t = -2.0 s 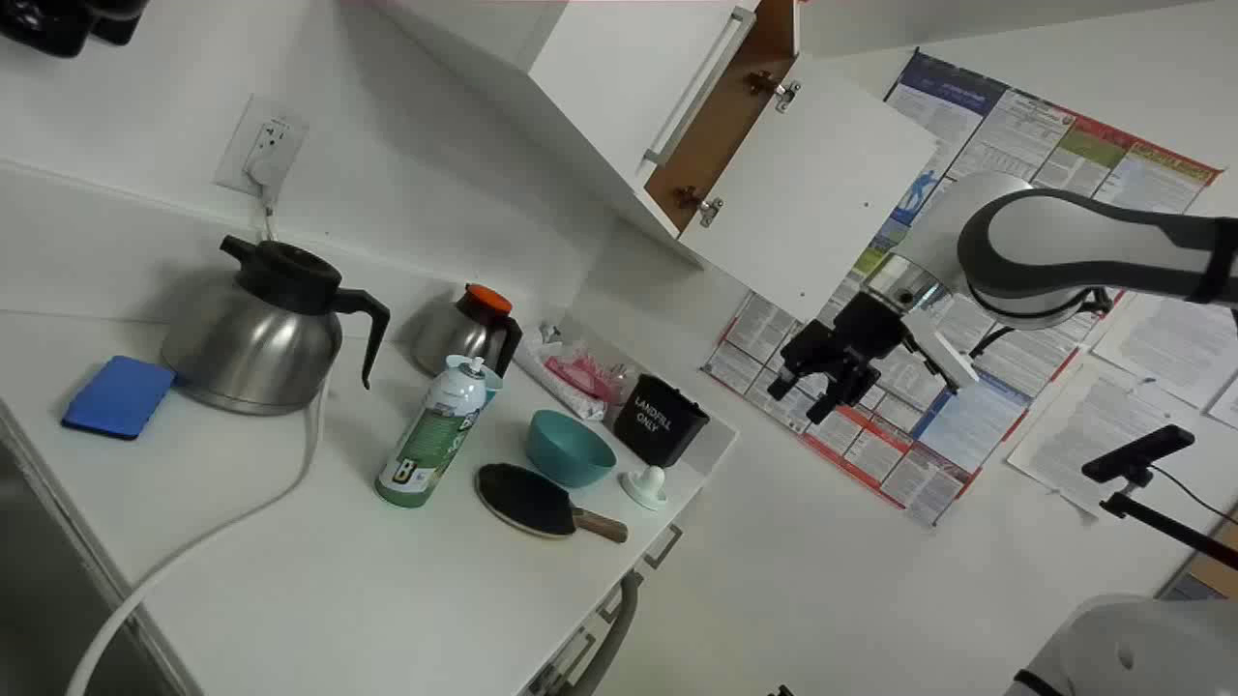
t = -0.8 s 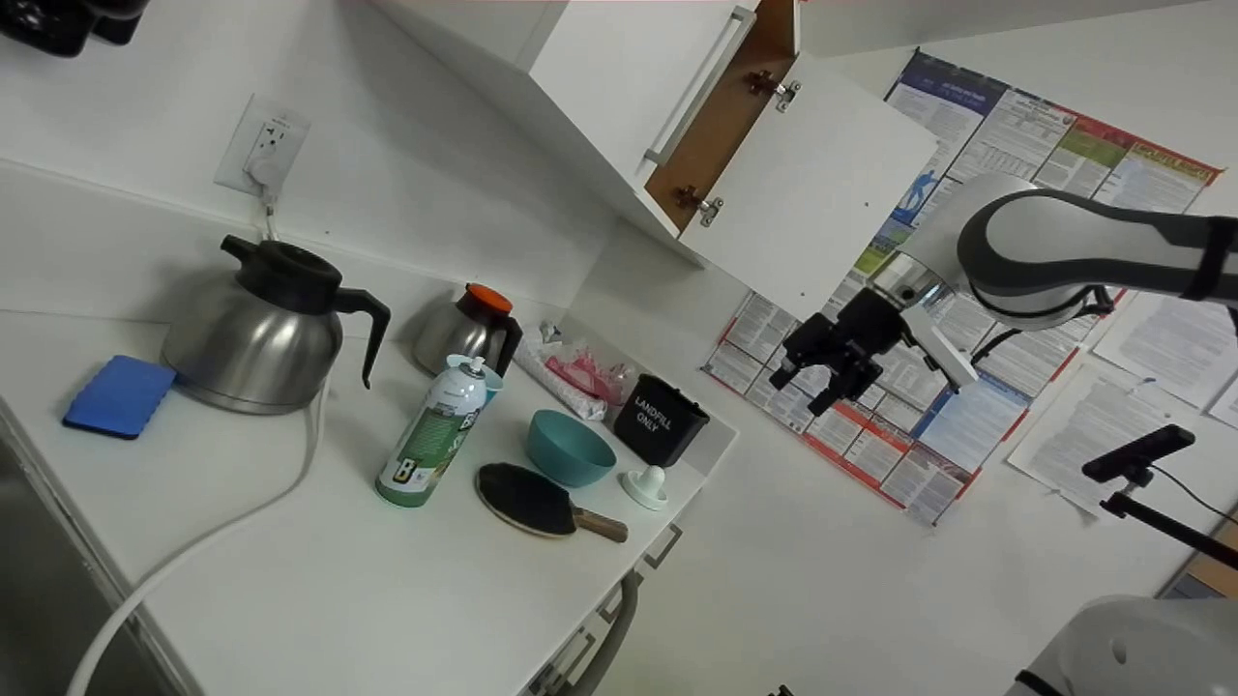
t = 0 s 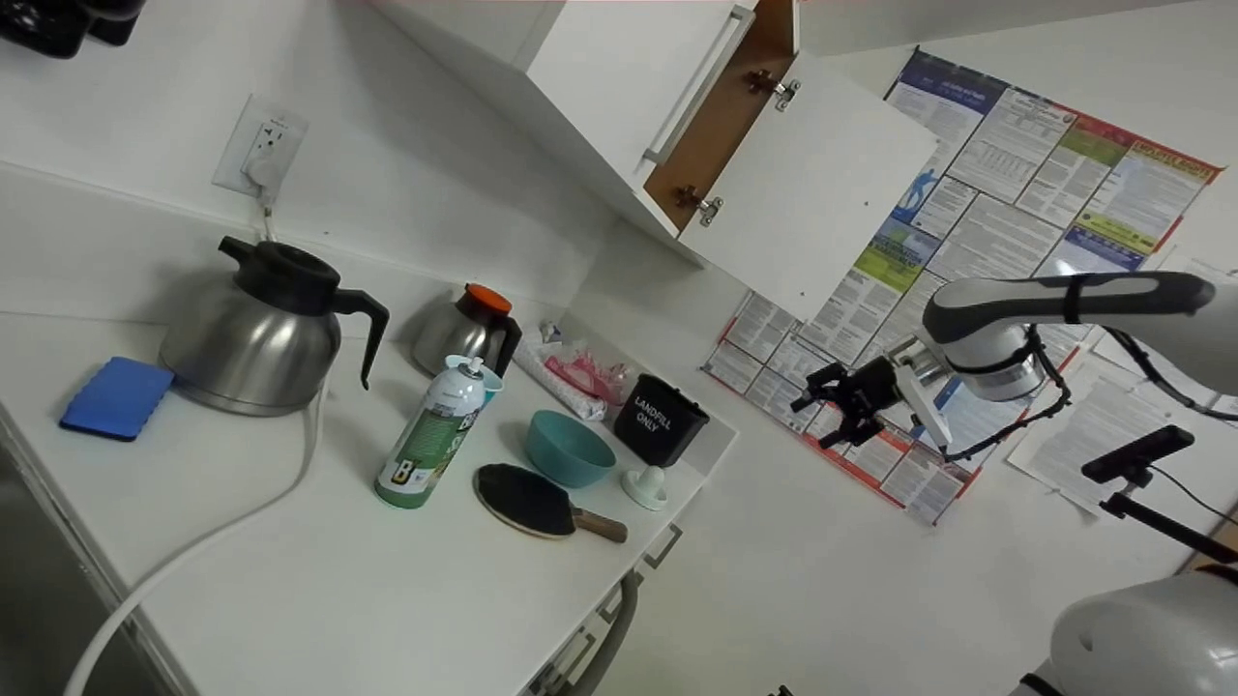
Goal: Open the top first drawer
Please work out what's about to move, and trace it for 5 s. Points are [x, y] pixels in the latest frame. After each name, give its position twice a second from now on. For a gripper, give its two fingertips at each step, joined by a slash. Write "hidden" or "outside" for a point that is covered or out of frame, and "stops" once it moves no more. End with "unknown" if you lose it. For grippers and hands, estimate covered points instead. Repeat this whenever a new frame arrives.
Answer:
gripper: [818, 441]/[793, 408] [815, 456]/[790, 425] [806, 466]/[787, 427] [779, 501]/[768, 460] [755, 547]/[743, 505] [754, 546]/[742, 505] [759, 567]/[757, 525] [740, 582]/[745, 542] [730, 583]/[736, 543] [707, 591]/[714, 552] [687, 584]/[699, 548]

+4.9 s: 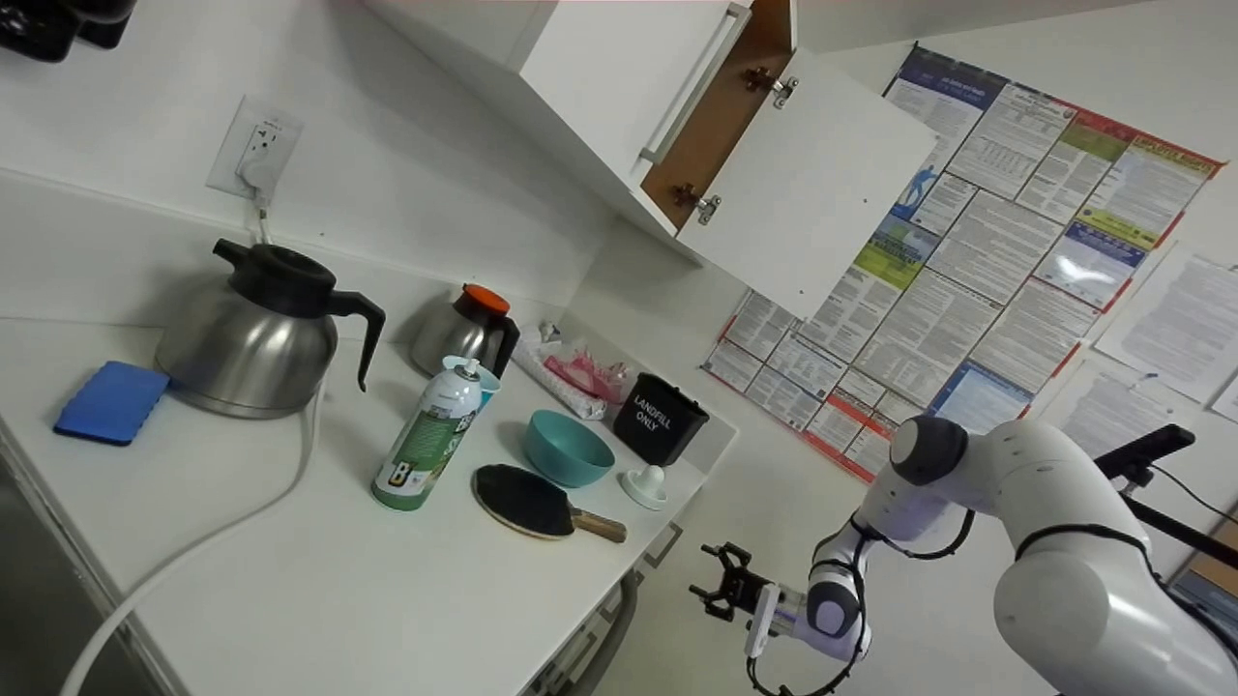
wooden drawer with white front: [613, 520] [613, 520] [613, 520] [613, 520] [615, 521] [633, 537] [669, 567] [692, 587] [698, 592] [703, 597] [706, 599]
gripper: [690, 587]/[700, 550] [678, 576]/[691, 540] [657, 565]/[670, 530] [652, 558]/[658, 540] [652, 550]/[655, 544] [673, 567]/[676, 560] [719, 604]/[722, 598] [752, 632]/[756, 626] [766, 646]/[771, 637] [780, 678]/[789, 645] [839, 694]/[845, 650]

